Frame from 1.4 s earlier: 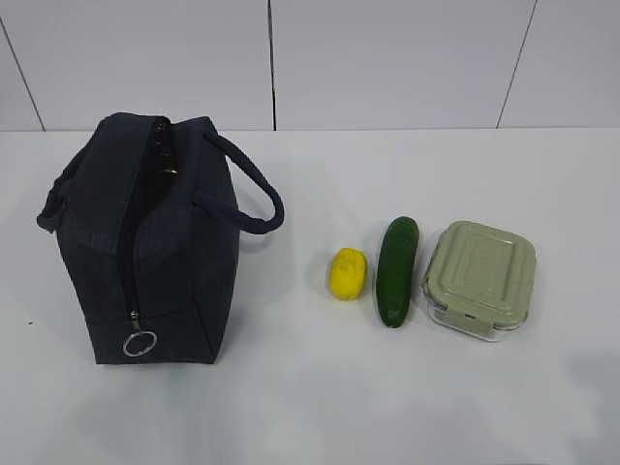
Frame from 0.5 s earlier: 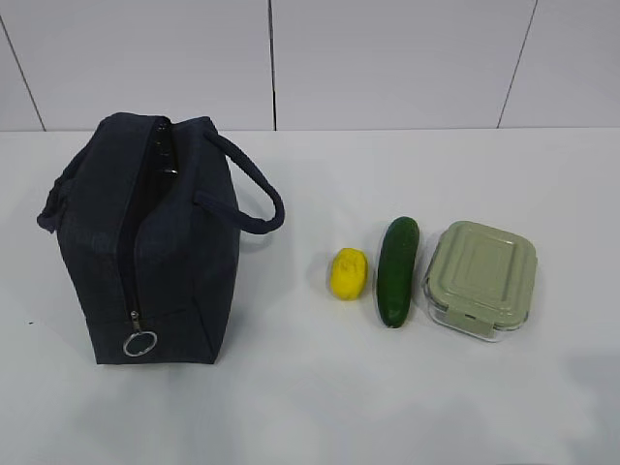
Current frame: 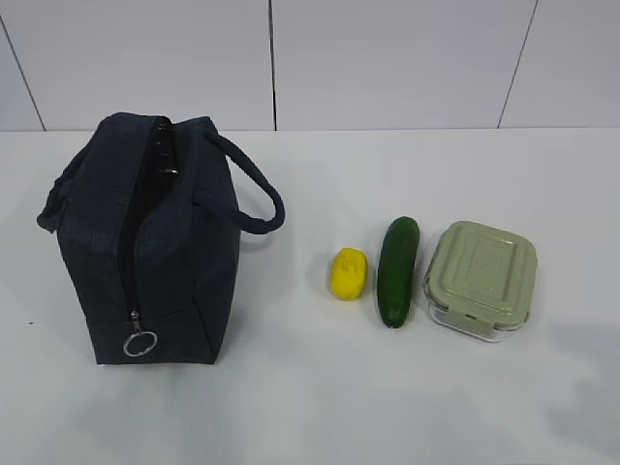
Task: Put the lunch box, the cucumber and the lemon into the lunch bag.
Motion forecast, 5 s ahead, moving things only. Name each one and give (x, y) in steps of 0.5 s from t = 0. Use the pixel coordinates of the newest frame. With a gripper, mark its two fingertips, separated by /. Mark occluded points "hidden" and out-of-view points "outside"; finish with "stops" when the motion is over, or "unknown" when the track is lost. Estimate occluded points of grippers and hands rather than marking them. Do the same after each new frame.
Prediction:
robot's right gripper: outside outside outside (576, 236)/(612, 242) (490, 213)/(515, 225) (510, 201)/(524, 222) (560, 238)/(572, 262) (547, 262)/(557, 284) (553, 278)/(565, 298) (552, 267)/(568, 293) (535, 270)/(555, 312)

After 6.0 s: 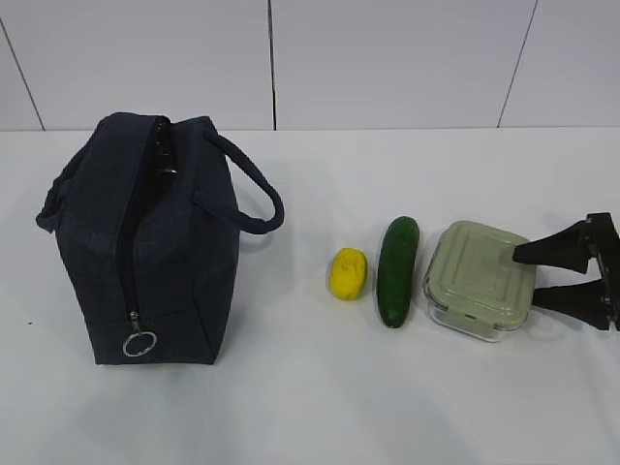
robot's right gripper: (516, 258)/(533, 295) (511, 263)/(525, 303) (503, 266)/(517, 307) (493, 266)/(506, 307) (493, 269)/(507, 309) (494, 271)/(507, 308) (495, 268)/(505, 301) stops

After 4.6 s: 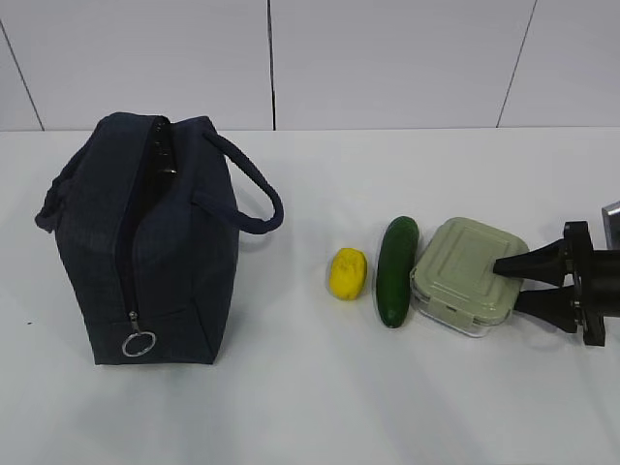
green-lidded lunch box: (469, 276) (468, 277) (468, 278) (468, 276) (468, 277) (468, 279) (471, 275) (473, 273) (473, 271) (477, 258) (476, 247)
robot's right gripper: (495, 271)/(503, 298) (495, 272)/(503, 298) (495, 273)/(503, 298) (495, 270)/(503, 295) (495, 271)/(503, 296) (495, 275)/(503, 300) (500, 265)/(509, 289) (500, 266)/(509, 290) (500, 265)/(509, 289) (505, 248)/(514, 273) (510, 235)/(518, 261)

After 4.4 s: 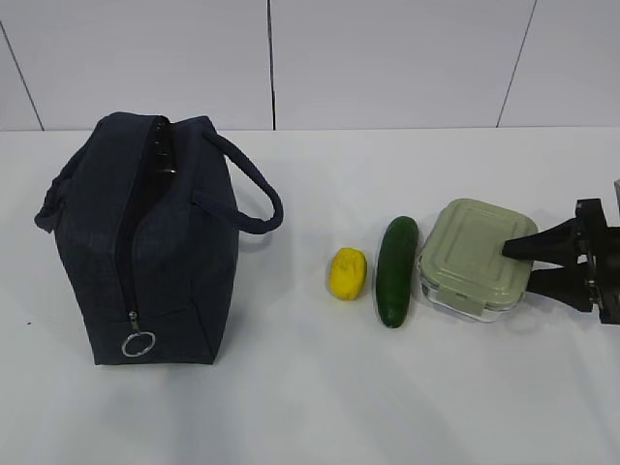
navy lunch bag: (151, 238) (151, 238) (151, 238) (151, 238) (151, 238) (151, 238) (153, 238) (164, 237) (168, 231) (149, 204) (132, 198)
green-lidded lunch box: (477, 260) (476, 249) (476, 239) (476, 228) (431, 187) (384, 146) (336, 108) (280, 94) (242, 89) (244, 120) (231, 156)
robot's left gripper: outside outside outside outside outside outside (40, 172)/(72, 159) (101, 192)/(103, 191) (126, 175)/(127, 174) (125, 130)/(126, 130) (135, 107)/(135, 106)
robot's right gripper: (504, 251)/(513, 275) (510, 236)/(518, 261) (510, 234)/(518, 259) (505, 221)/(513, 246) (459, 202)/(467, 229) (401, 166)/(409, 193) (370, 94)/(376, 124) (326, 79)/(333, 112) (273, 72)/(283, 106) (279, 115)/(291, 144) (264, 140)/(277, 168)

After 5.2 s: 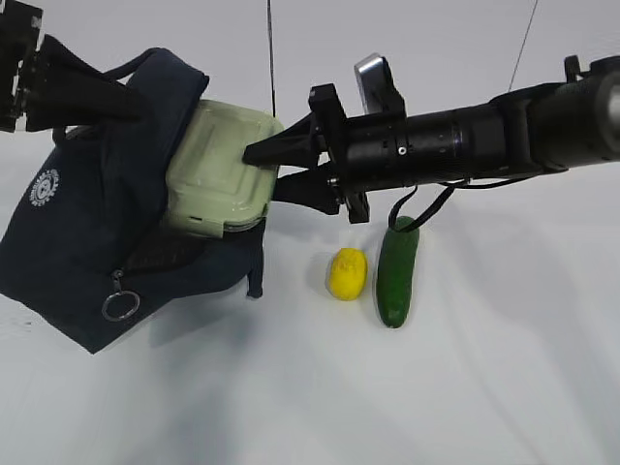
navy lunch bag: (129, 204) (143, 204) (149, 211) (143, 228) (138, 246) stops
green-lidded lunch box: (221, 169) (202, 166) (186, 177) (176, 209) (167, 240) (167, 240) (164, 238) hidden hidden (162, 254) (162, 254)
robot's left gripper: (138, 113)/(138, 112) (152, 123)/(152, 122) (169, 127)/(169, 126) (175, 180)/(176, 179) (178, 189)/(179, 188) (178, 189)/(179, 188) (178, 189)/(179, 188) (178, 188)/(179, 187) (175, 185)/(175, 184) (170, 183)/(170, 182) (170, 182)/(170, 181)
robot's right gripper: (246, 157)/(259, 185) (225, 127)/(240, 154) (186, 165)/(203, 189) (180, 221)/(196, 243) (180, 230)/(195, 252) (179, 227)/(195, 251) (177, 222)/(194, 250) (171, 217)/(187, 248) (169, 218)/(185, 249) (191, 223)/(217, 246) (280, 213)/(317, 224)

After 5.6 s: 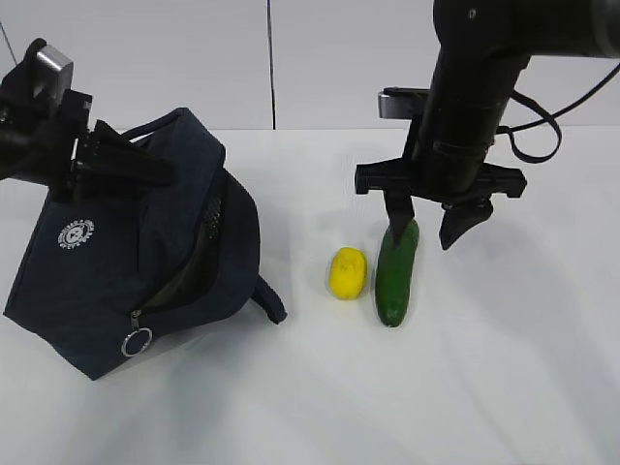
navy lunch bag: (134, 243) (134, 243) (134, 243) (134, 243) (134, 243) (134, 243) (133, 243) (133, 245) (133, 246) (141, 239) (144, 234)
green cucumber: (396, 271) (396, 271) (396, 271) (396, 271) (396, 271) (399, 272) (401, 271) (398, 254) (376, 204) (296, 188) (255, 180)
robot's left gripper: (170, 180)/(171, 179) (170, 180)/(171, 179) (170, 180)/(171, 179) (170, 181)/(170, 180) (170, 181)/(170, 180) (170, 181)/(170, 180) (170, 181)/(170, 180) (167, 191)/(167, 190) (166, 192)/(166, 191) (170, 178)/(170, 177) (175, 144)/(175, 143)
robot's right gripper: (393, 244)/(436, 244) (389, 220)/(431, 225) (378, 255)/(417, 262) (374, 246)/(411, 254) (381, 248)/(418, 256) (380, 269)/(417, 277) (384, 270)/(413, 276) (388, 249)/(416, 254) (354, 201)/(383, 205) (262, 173)/(289, 183) (227, 189)/(252, 203)

